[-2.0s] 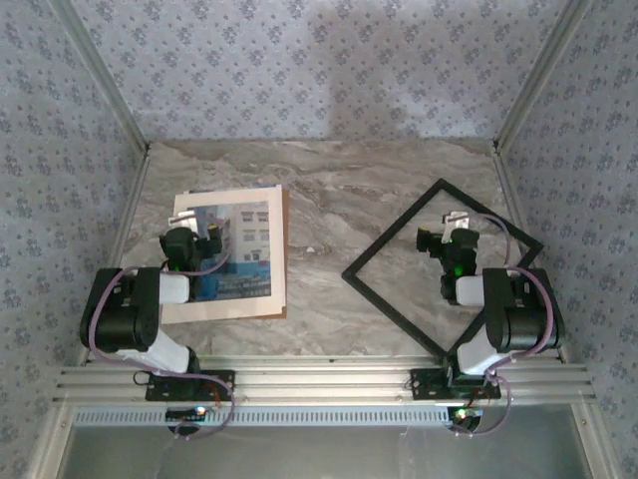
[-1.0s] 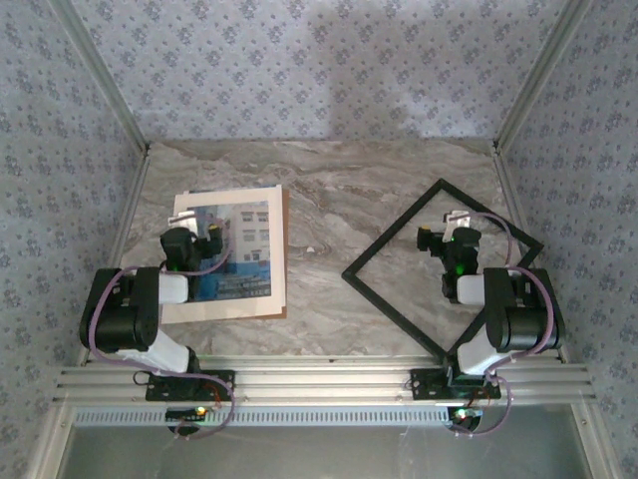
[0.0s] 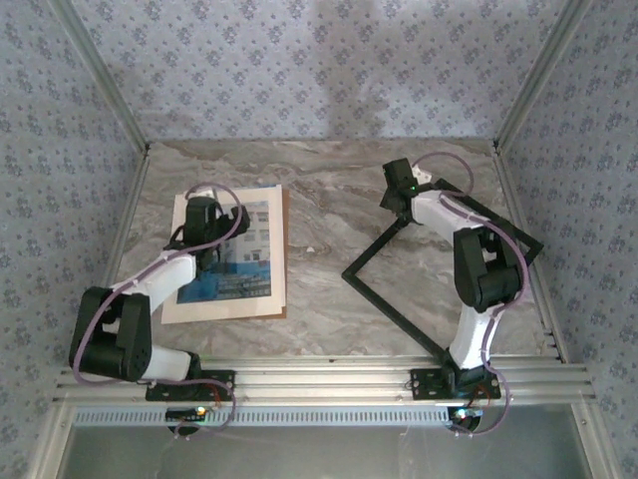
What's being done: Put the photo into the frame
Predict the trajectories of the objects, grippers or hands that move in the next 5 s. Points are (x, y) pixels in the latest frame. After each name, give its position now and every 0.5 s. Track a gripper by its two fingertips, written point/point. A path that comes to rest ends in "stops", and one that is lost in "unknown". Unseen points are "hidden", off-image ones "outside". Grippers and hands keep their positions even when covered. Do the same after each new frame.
black picture frame: (443, 262) (443, 262) (432, 254) (411, 238) (392, 232) stops
robot's left gripper: (208, 222)/(239, 212) (229, 234)/(258, 224) (226, 236)/(256, 226) (215, 238)/(244, 226) (197, 247)/(225, 231) (206, 267)/(232, 250) (241, 270)/(267, 256) (257, 251)/(281, 236) (198, 269)/(219, 246) (198, 276)/(220, 253) (204, 269)/(225, 247)
robot's right gripper: (395, 201)/(418, 211) (402, 209)/(415, 218) (400, 209)/(406, 213) (357, 200)/(365, 202) (325, 205)/(336, 206) (307, 205)/(324, 207) (291, 222)/(307, 223) (301, 221)/(313, 223) (268, 240)/(279, 241) (265, 254)/(278, 256) (266, 252)/(279, 254)

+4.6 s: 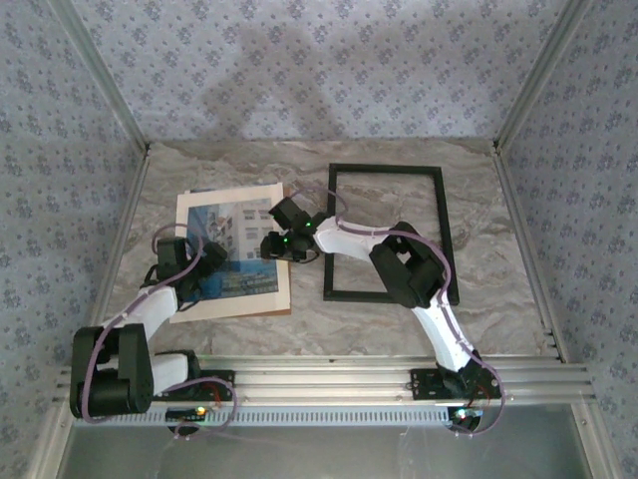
cream mat border: (230, 251) (233, 248) (236, 244) (242, 242) (248, 239) stops
clear plastic sheet: (231, 250) (234, 247) (236, 244) (240, 242) (244, 240) stops
robot's left gripper: (198, 276)/(220, 253) (205, 268)/(226, 246) (212, 270)/(233, 249) (218, 276)/(238, 253) (219, 285)/(239, 261) stops
robot's right gripper: (266, 255)/(279, 256) (267, 251)/(281, 253) (274, 245)/(289, 247) (297, 242)/(312, 243) (288, 275)/(303, 275) (289, 285)/(305, 285) (289, 291)/(305, 291) (285, 295)/(301, 295) (280, 289)/(295, 290) (282, 272)/(293, 274) (274, 257)/(285, 261)

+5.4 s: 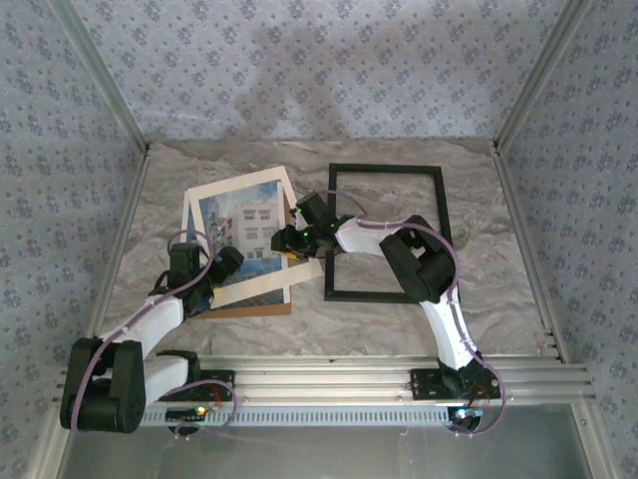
clear plastic sheet: (243, 237) (243, 236) (263, 232) (296, 233) (316, 240) (318, 239) (318, 238) (324, 231) (344, 226) (363, 226) (374, 228)
robot's left gripper: (219, 280)/(239, 258) (218, 280)/(238, 258) (190, 247)/(210, 222) (229, 233)/(251, 214) (259, 245)/(283, 229) (259, 250)/(283, 234) (259, 250)/(284, 235) (258, 249)/(281, 232) (249, 229)/(271, 212) (253, 233)/(276, 216) (254, 234)/(277, 217)
robot's right gripper: (272, 249)/(282, 253) (278, 251)/(278, 251) (281, 230)/(281, 230) (340, 238)/(340, 238) (358, 260)/(365, 263) (370, 237)/(385, 244) (350, 234)/(361, 238) (359, 223)/(359, 223) (380, 204)/(380, 204) (403, 213)/(403, 213) (416, 216)/(416, 216)

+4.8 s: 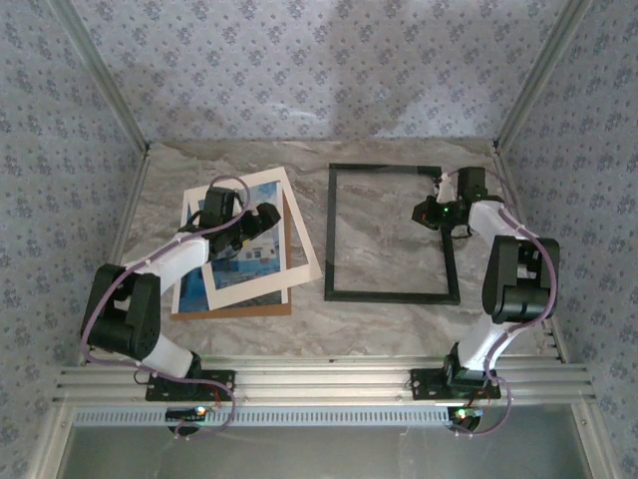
clear plastic sheet: (372, 228) (377, 228) (380, 227) (381, 227) (382, 227) stops
robot's left gripper: (253, 234)/(276, 217) (257, 237)/(281, 221) (258, 238)/(281, 221) (259, 239)/(283, 222) (259, 239)/(283, 223) (261, 237)/(285, 221) stops
robot's right gripper: (412, 217)/(412, 217) (417, 215)/(417, 215) (421, 213)/(421, 213) (422, 209)/(422, 209) (423, 209)/(423, 209) (425, 210)/(425, 210) (427, 208)/(427, 208) (426, 207)/(426, 207) (425, 208)/(425, 208) (420, 208)/(420, 208) (417, 208)/(429, 213)

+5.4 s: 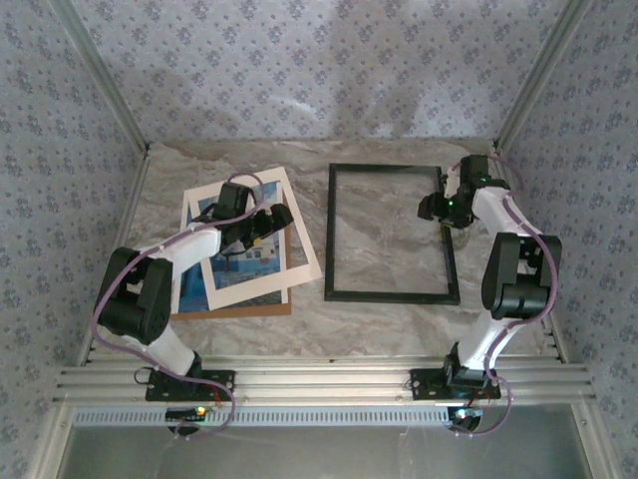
robot's left gripper: (265, 235)/(289, 219) (265, 235)/(289, 219) (242, 237)/(265, 219) (217, 254)/(239, 233) (213, 270)/(236, 249) (201, 270)/(223, 247) stops
robot's right gripper: (422, 215)/(439, 220) (422, 218)/(456, 221) (398, 198)/(432, 202) (312, 224)/(335, 221) (292, 236)/(309, 233) (290, 244)/(306, 242) (293, 257)/(305, 255) (290, 258)/(302, 257) (290, 251)/(301, 253) (287, 247)/(298, 251) (282, 238)/(291, 244)

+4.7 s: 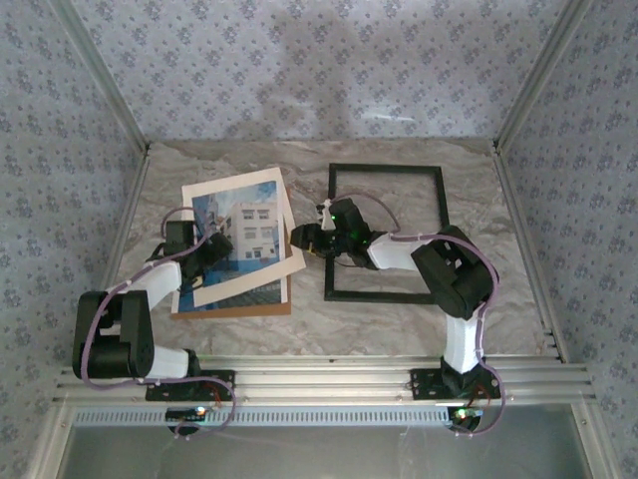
cream mat border: (240, 231) (239, 229) (241, 226) (244, 218) (279, 213) (332, 215) (367, 220) (381, 219) (385, 204) (389, 206) (394, 214)
robot's left gripper: (202, 269)/(225, 247) (202, 269)/(226, 247) (202, 268)/(226, 247) (208, 254)/(232, 233) (219, 245)/(246, 229) (242, 242)/(271, 230) (245, 245)/(274, 234) (247, 243)/(276, 232) (248, 242)/(277, 231) (249, 245)/(278, 234) (254, 242)/(282, 232)
robot's right gripper: (289, 240)/(300, 245) (282, 242)/(290, 247) (292, 248)/(293, 249) (297, 229)/(297, 229) (321, 223)/(321, 223) (377, 232)/(377, 232) (419, 251)/(419, 251) (435, 250)/(435, 250) (427, 237)/(427, 237) (437, 233)/(437, 233) (443, 235)/(443, 235)

